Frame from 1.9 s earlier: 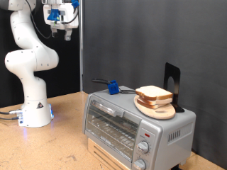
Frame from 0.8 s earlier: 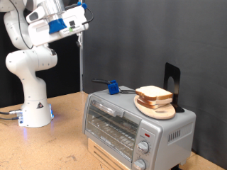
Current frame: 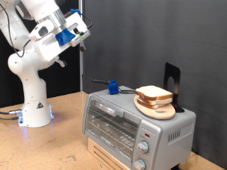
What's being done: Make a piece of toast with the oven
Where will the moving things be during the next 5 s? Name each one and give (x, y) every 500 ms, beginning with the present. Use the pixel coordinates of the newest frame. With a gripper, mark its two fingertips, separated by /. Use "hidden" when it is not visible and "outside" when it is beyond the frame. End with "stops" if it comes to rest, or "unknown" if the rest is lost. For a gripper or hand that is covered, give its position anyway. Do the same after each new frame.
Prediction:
glass oven door with handle: (111, 127) (111, 127) (111, 127) (111, 127) (110, 127) (108, 129) (106, 131) (101, 139) (94, 150) (88, 156) (84, 158)
gripper: (65, 65)/(82, 52) (66, 66)/(84, 54) (73, 81)/(91, 68) (76, 85)/(94, 72) (79, 101)/(97, 91) (81, 111)/(99, 101) (74, 113)/(93, 104) (52, 124)/(74, 117) (38, 139)/(62, 133) (33, 156)/(58, 152) (45, 169)/(69, 163)

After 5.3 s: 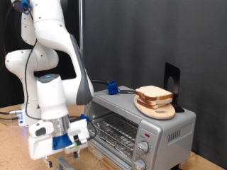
gripper: (51, 167)/(74, 159) (53, 150)/(74, 138) (51, 143)/(70, 130) (38, 127)/(59, 112) (45, 120)/(64, 103) (73, 98)/(86, 79) (84, 88)/(94, 69) (98, 73)/(100, 58) (101, 64)/(100, 54) (98, 70)/(95, 64) (105, 66)/(101, 60)

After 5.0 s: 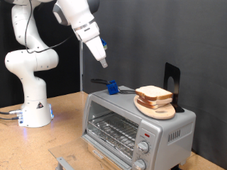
gripper: (105, 66)/(101, 60) (105, 68)/(102, 61) (108, 73)/(105, 68) (109, 80)/(106, 74) (111, 85)/(108, 79) (111, 88)/(109, 82) (113, 91)/(111, 84) (113, 90)/(112, 82) (113, 89)/(111, 82) (112, 91)/(111, 83) (112, 91)/(110, 83)

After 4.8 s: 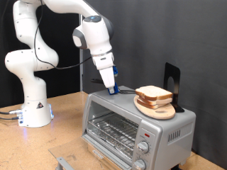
spatula with blue grip block: (115, 87) (115, 87) (114, 87) (114, 83) (114, 79) (110, 73) (105, 72) (93, 75) (84, 77) (85, 79) (86, 80)
gripper: (112, 92)/(110, 84) (113, 91)/(111, 84) (112, 90)/(111, 85) (113, 90)/(111, 87) (112, 84)/(111, 80) (109, 77)/(107, 72) (98, 76)/(99, 70) (86, 79)/(89, 72) (76, 81)/(80, 74) (71, 83)/(75, 77) (76, 84)/(80, 77)

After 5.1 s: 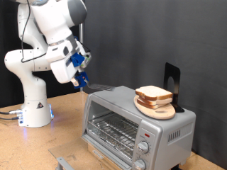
spatula with blue grip block: (86, 81) (95, 85) (102, 89) (106, 89) (108, 87) (110, 85) (112, 84) (117, 85) (122, 87) (126, 89) (129, 89)
gripper: (78, 84)/(82, 77) (87, 89)/(92, 82) (96, 93)/(100, 86) (100, 93)/(103, 86) (102, 91)/(104, 84) (102, 88)/(104, 82) (104, 87)/(106, 81) (110, 88)/(113, 82) (116, 91)/(119, 84) (121, 93)/(123, 87) (123, 92)/(125, 86)

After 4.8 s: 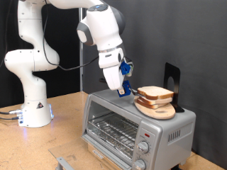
spatula with blue grip block: (128, 90) (130, 89) (127, 88) (119, 87) (114, 89) (109, 92) (100, 97) (90, 95) (85, 81) (95, 73) (103, 78)
slice of white bread: (155, 93) (155, 92) (153, 88) (143, 88) (140, 90) (138, 92) (137, 94) stops
gripper: (123, 93)/(124, 86) (125, 92)/(127, 86) (123, 92)/(124, 86) (113, 91)/(115, 85) (108, 92)/(111, 86) (102, 96)/(105, 90) (93, 102)/(96, 96) (84, 99)/(86, 92) (81, 85)/(81, 78) (90, 77)/(91, 69) (97, 79)/(100, 71)

